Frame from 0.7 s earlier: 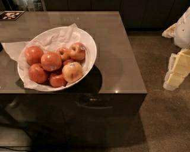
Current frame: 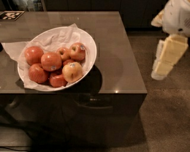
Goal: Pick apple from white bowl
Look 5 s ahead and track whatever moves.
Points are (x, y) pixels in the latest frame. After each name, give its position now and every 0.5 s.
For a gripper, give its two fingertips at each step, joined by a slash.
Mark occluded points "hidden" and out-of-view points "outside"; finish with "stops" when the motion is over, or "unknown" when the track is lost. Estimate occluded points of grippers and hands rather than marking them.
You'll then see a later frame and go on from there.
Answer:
robot gripper: (157, 78)/(152, 24) (130, 59)/(130, 6) (115, 50)/(117, 0) (104, 49)/(106, 1) (89, 56)/(90, 6) (74, 64)/(74, 10) (64, 67)/(64, 15) (57, 68)/(57, 21) (53, 71)/(53, 26) (52, 74)/(51, 31) (52, 76)/(50, 35)

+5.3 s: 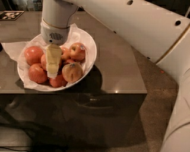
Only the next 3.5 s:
red apple with sticker: (51, 61) (51, 61) (51, 61) (51, 61) (52, 61) (53, 53) (50, 34) (48, 19)
robot gripper: (52, 77)/(50, 37) (53, 77)/(51, 39) (53, 76)/(51, 42) (52, 71)/(52, 53) (52, 70)/(52, 53) (53, 63)/(54, 45) (50, 44)/(51, 26) (48, 31)/(50, 11)

